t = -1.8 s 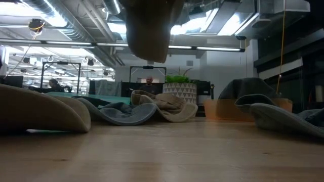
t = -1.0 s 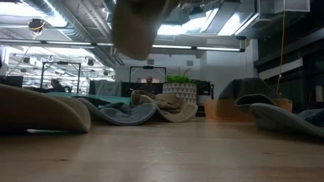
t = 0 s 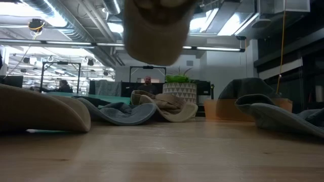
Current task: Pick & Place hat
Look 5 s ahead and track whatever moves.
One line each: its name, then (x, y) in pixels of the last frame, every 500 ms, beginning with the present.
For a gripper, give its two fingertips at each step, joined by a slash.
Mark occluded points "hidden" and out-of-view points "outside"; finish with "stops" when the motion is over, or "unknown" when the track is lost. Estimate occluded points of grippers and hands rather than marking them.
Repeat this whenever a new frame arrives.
tan cap with light logo: (159, 20) (155, 21) (139, 27) (116, 38) (96, 51) (91, 68) (91, 80) (91, 85) (91, 88) (93, 89) (95, 89)
robot's left gripper: outside outside outside (114, 10)/(114, 10) (90, 21)/(90, 21) (83, 43)/(84, 43) (82, 64)/(82, 64) (86, 72)/(86, 72) (86, 79)/(89, 78) (91, 71)/(98, 67) (105, 41)/(108, 33)
robot's right gripper: outside outside outside outside/(195, 3) outside/(198, 1) outside/(199, 3) outside/(198, 2) outside/(197, 2) outside/(197, 2) outside/(197, 2) outside

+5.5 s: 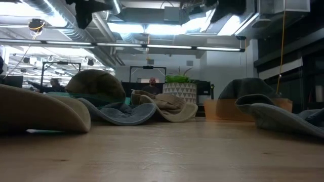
beige cap: (165, 106) (165, 106) (165, 106) (165, 106) (164, 106) (170, 94) (170, 61) (168, 28) (164, 9) (163, 4) (165, 1)
blue denim cap: (115, 111) (115, 111) (115, 111) (115, 111) (112, 111) (106, 111) stops
robot's left gripper: (113, 6)/outside (124, 0)/outside (134, 9)/outside (136, 13)/outside (136, 14)/(136, 1) (136, 14)/(136, 1) outside outside outside outside outside
robot's right gripper: (207, 10)/(211, 25) (195, 75)/(208, 87) (196, 93)/(209, 102) (182, 106)/(195, 115) (184, 114)/(186, 116) (200, 96)/(200, 96) (207, 40)/(207, 40) (201, 17)/(201, 17) (191, 15)/(191, 16) (188, 10)/(188, 11) (188, 8)/(188, 9)

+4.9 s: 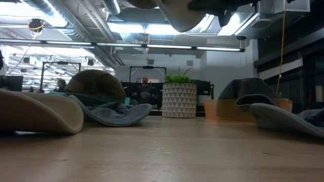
beige cap: (165, 2) (166, 1) (169, 1) (173, 1) (172, 1) (121, 31) (119, 33) (106, 48) (95, 57) (88, 54) (87, 61)
robot's left gripper: outside outside outside outside outside (137, 0)/(137, 0) (118, 11)/(118, 11) (102, 27)/(103, 27) (95, 40)/(95, 40) (92, 35)/(92, 35) (89, 45)/(89, 46)
robot's right gripper: (188, 8)/(188, 9) (188, 6)/(188, 6) (188, 3)/(188, 3) outside outside/(188, 1) (192, 20)/(195, 32) (194, 24)/(197, 37) (195, 27)/(199, 40) (195, 28)/(199, 40) (195, 31)/(200, 42) (195, 31)/(199, 42)

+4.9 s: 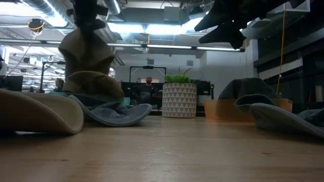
tan cap with light logo: (93, 89) (92, 89) (91, 92) (90, 95) stops
beige cap: (87, 59) (87, 67) (87, 74) (87, 75) (85, 73) (83, 73) (84, 74) (85, 75) (86, 78) (85, 81) (85, 82)
robot's left gripper: (90, 42)/(90, 42) (92, 57)/(92, 57) (98, 63)/(98, 63) (103, 68)/(103, 68) (92, 54)/(92, 54) (87, 65)/(87, 65) (95, 64)/(95, 65) (91, 57)/(91, 57) (96, 71)/(96, 71) (101, 87)/(101, 87) (100, 89)/(103, 90)

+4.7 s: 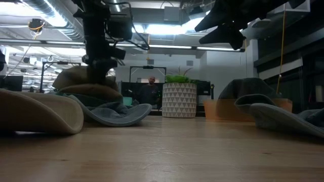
dark gray cap: (289, 116) (289, 116) (289, 116) (289, 116) (289, 116) (289, 116) (286, 115) (280, 113) (267, 115) (229, 75) (191, 35)
robot's left gripper: (100, 88)/(101, 89) (99, 87)/(103, 87) (103, 57)/(109, 52) (122, 12)/outside (123, 4)/outside (116, 9)/outside (116, 10)/outside (117, 9)/outside (117, 11)/outside (125, 0)/outside (135, 4)/outside
robot's right gripper: (196, 31)/(200, 42) (196, 30)/(199, 42) (196, 31)/(200, 43) (237, 29)/(244, 41) outside outside outside outside (323, 120)/outside (233, 54)/(233, 54) (206, 20)/(207, 20)

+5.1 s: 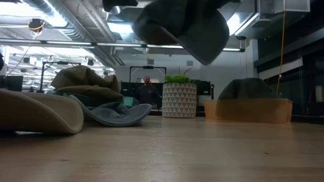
dark gray cap: (183, 27) (170, 21) (166, 22) (133, 38) (142, 44) (151, 42) (145, 40) (147, 40) (158, 42) (184, 44) (224, 39)
robot's left gripper: (137, 4)/outside (145, 16)/(147, 7) (147, 7)/(148, 7) (142, 17)/(142, 16) (152, 16)/(152, 16) (155, 14)/(155, 14) (153, 9)/(153, 9) (153, 10)/(153, 10) (152, 11)/(153, 10) (147, 9)/(149, 5) (146, 8)/(148, 4)
robot's right gripper: (204, 17)/(204, 17) (192, 9)/(192, 10) (191, 8)/(191, 8) outside/(189, 1) outside outside outside (151, 1)/(160, 7) (158, 8)/(158, 8) (190, 10)/(190, 10) (230, 6)/(230, 6)

